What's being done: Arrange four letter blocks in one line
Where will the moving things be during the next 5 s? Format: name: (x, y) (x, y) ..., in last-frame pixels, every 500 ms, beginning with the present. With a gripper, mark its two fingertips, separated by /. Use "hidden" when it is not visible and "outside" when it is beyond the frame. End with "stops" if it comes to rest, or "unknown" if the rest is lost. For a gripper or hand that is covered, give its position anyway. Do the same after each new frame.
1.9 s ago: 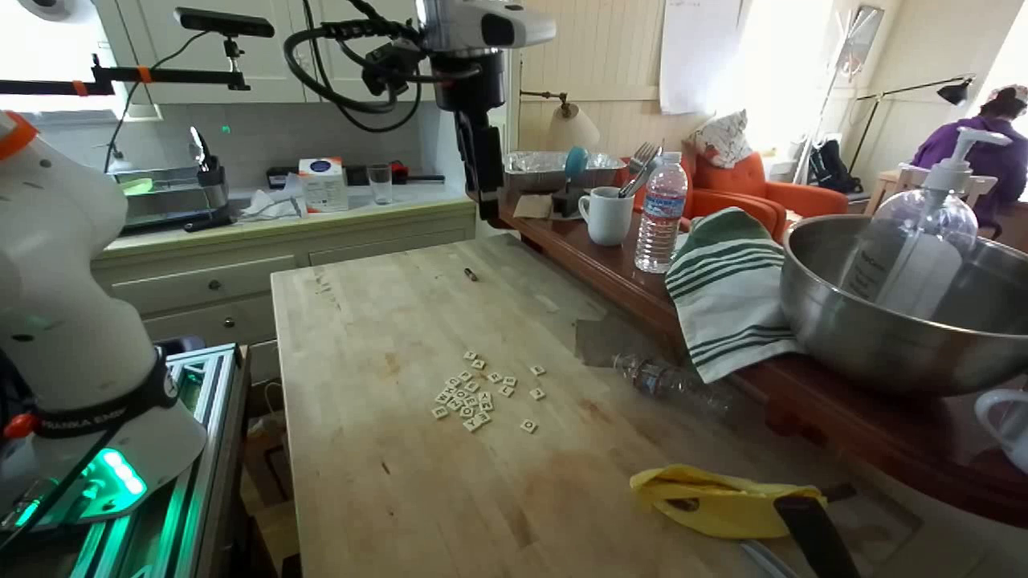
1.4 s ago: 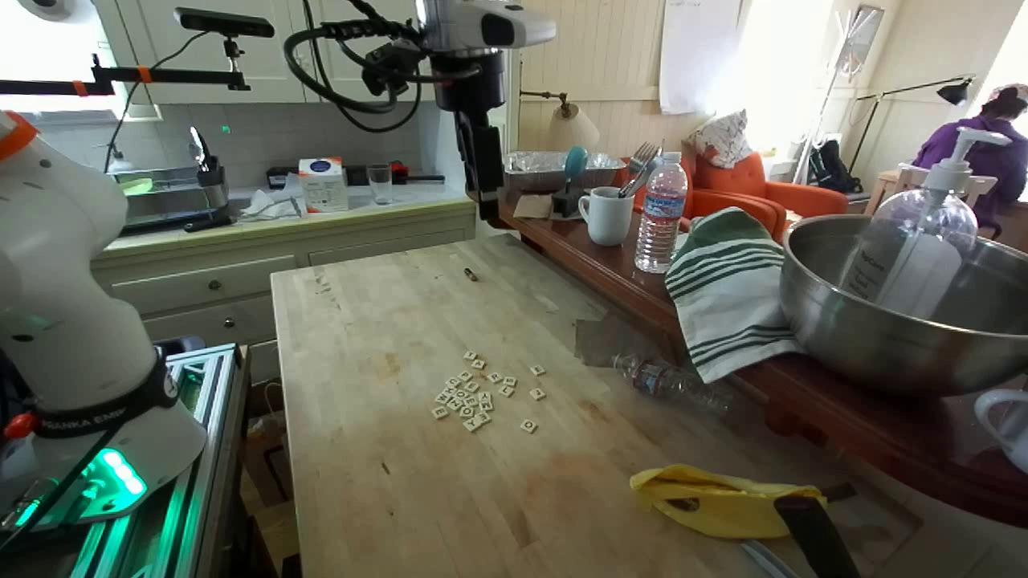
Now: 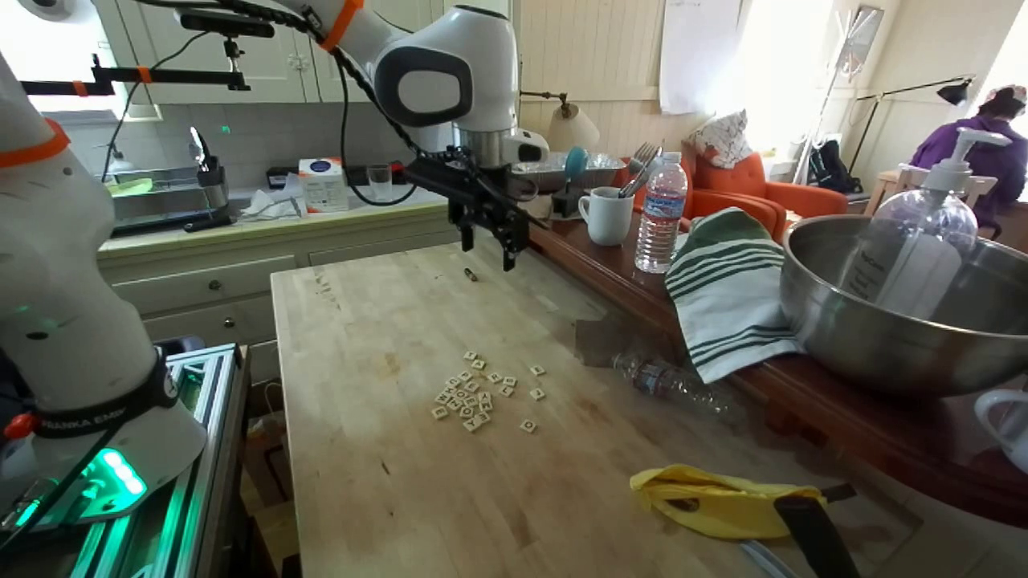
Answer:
gripper: (509, 269)/(470, 251) (505, 276)/(466, 260) (476, 302)/(454, 294) (475, 324)/(475, 324) (475, 341)/(474, 341) (470, 351)/(469, 351) (472, 355)/(472, 355) (474, 349)/(474, 349) (480, 344)/(480, 344) (487, 329)/(487, 329) (488, 326)/(488, 326)

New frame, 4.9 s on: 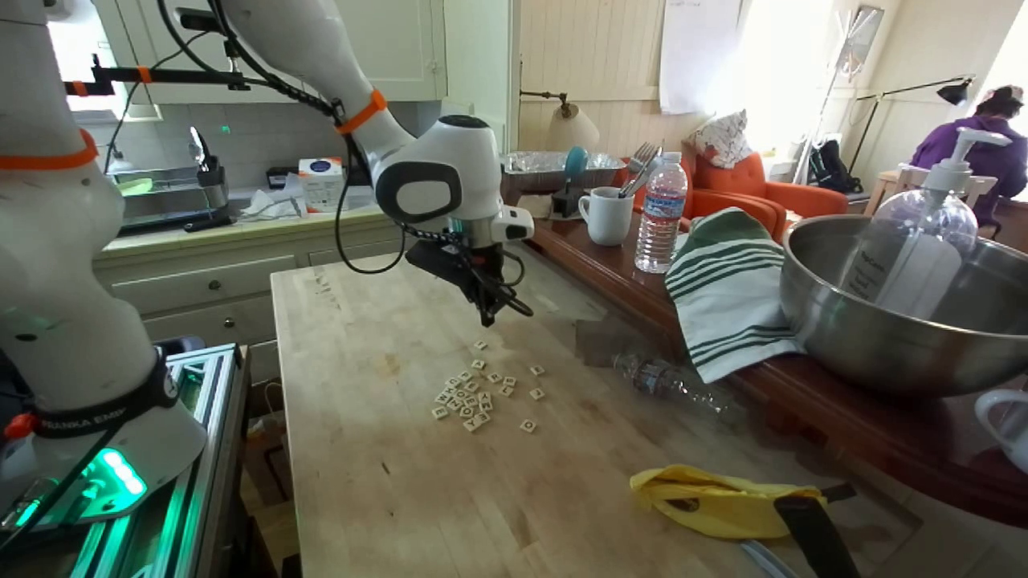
gripper: (489, 324)/(489, 324) (482, 336)/(481, 336) (474, 341)/(474, 341) (470, 346)/(470, 346) (477, 352)/(476, 352) (479, 366)/(479, 366) (484, 362)/(483, 362) (486, 359)/(486, 359) stops

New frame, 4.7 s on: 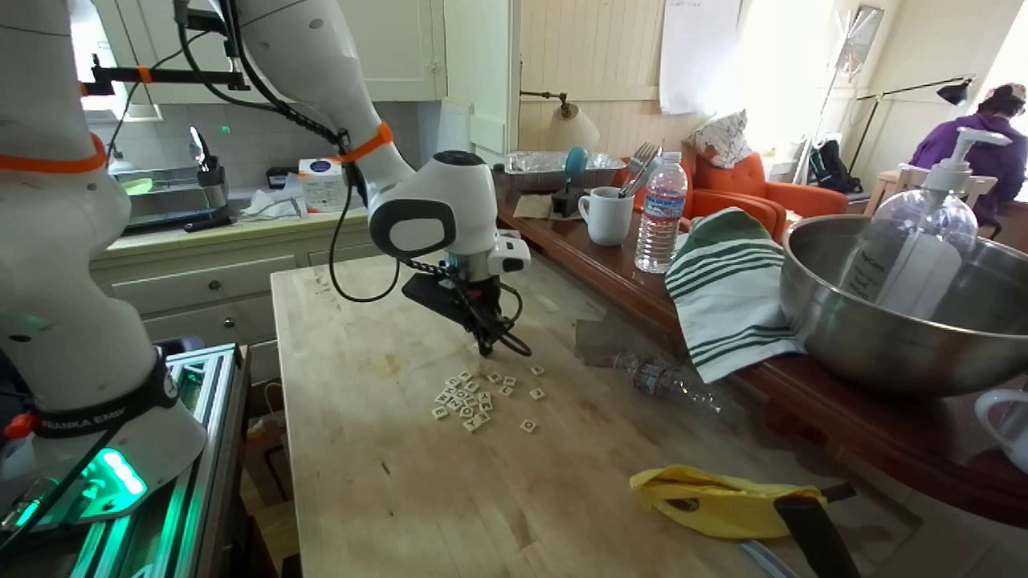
gripper: (487, 352)/(487, 352) (486, 352)/(486, 352) (486, 351)/(486, 351) (483, 349)/(483, 349) (483, 343)/(483, 343) (479, 341)/(479, 341) (465, 361)/(465, 361) (470, 372)/(469, 372) (473, 375)/(473, 375) (478, 373)/(477, 373) (484, 367)/(483, 366)

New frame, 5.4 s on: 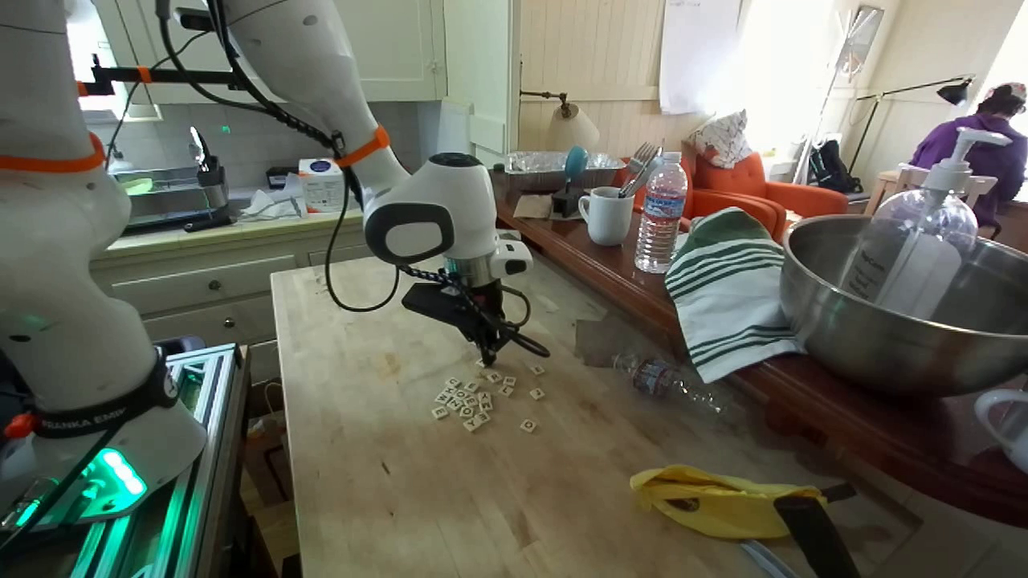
gripper: (490, 361)/(490, 361) (496, 357)/(495, 357) (498, 354)/(498, 353) (498, 352)/(498, 352) (499, 350)/(499, 350) (499, 348)/(499, 348) (499, 347)/(499, 347) (499, 346)/(499, 346) (502, 338)/(502, 338) (482, 350)/(482, 350) (480, 374)/(479, 374)

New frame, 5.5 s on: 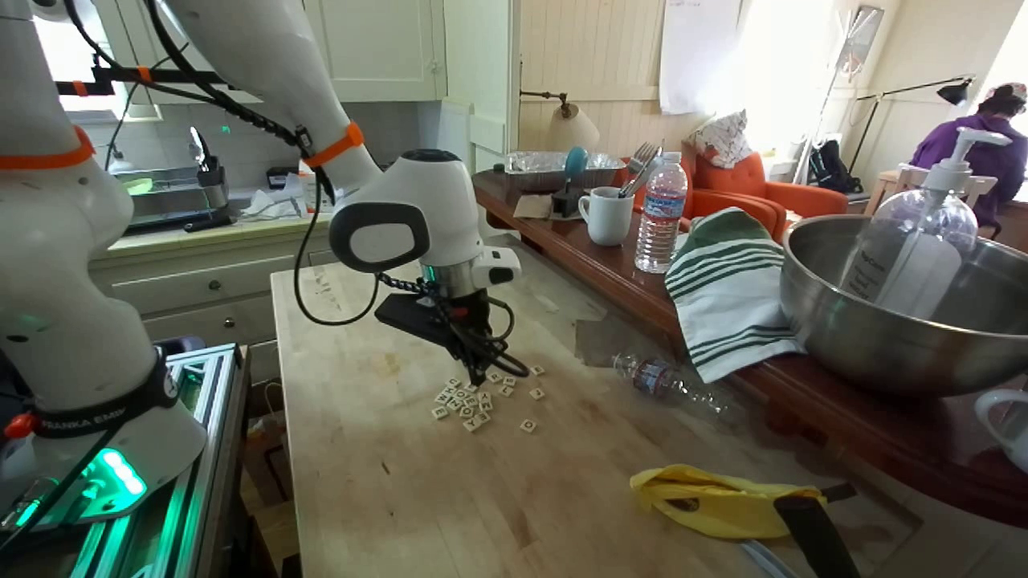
cream letter tile: (472, 387) (474, 385) (477, 384) (479, 382) (485, 374) (490, 368) (494, 364) (497, 360) stops
gripper: (479, 382)/(479, 382) (475, 387)/(475, 387) (476, 385)/(475, 385) (483, 379)/(483, 379) (489, 370)/(489, 370) (494, 365)/(493, 365) (498, 362)/(498, 362) (501, 359)/(501, 359) stops

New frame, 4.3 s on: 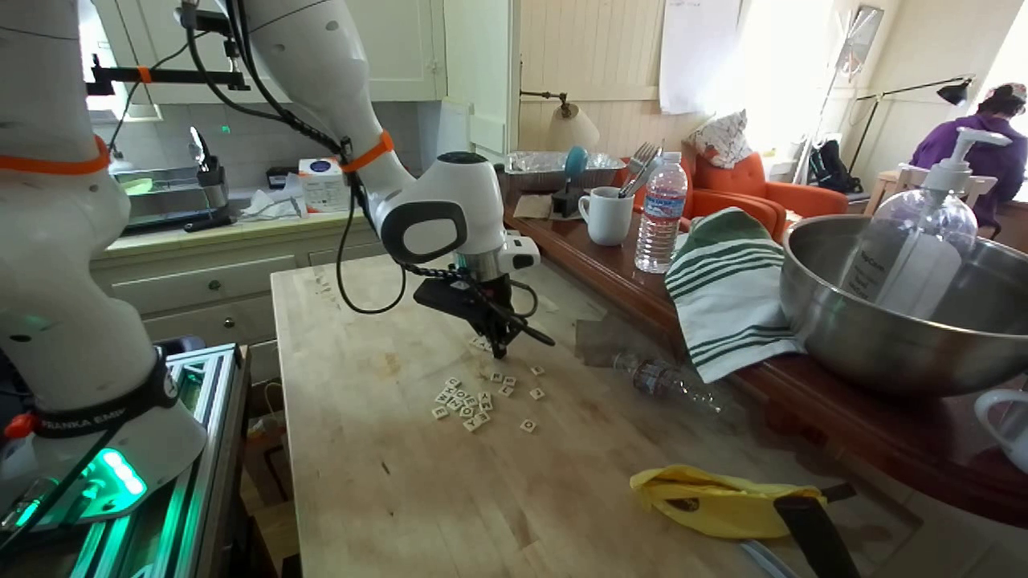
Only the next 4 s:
gripper: (501, 355)/(501, 355) (500, 353)/(500, 353) (500, 352)/(500, 352) (502, 352)/(502, 351) (503, 340)/(503, 340) (507, 333)/(489, 325) (510, 329)/(475, 314) stops

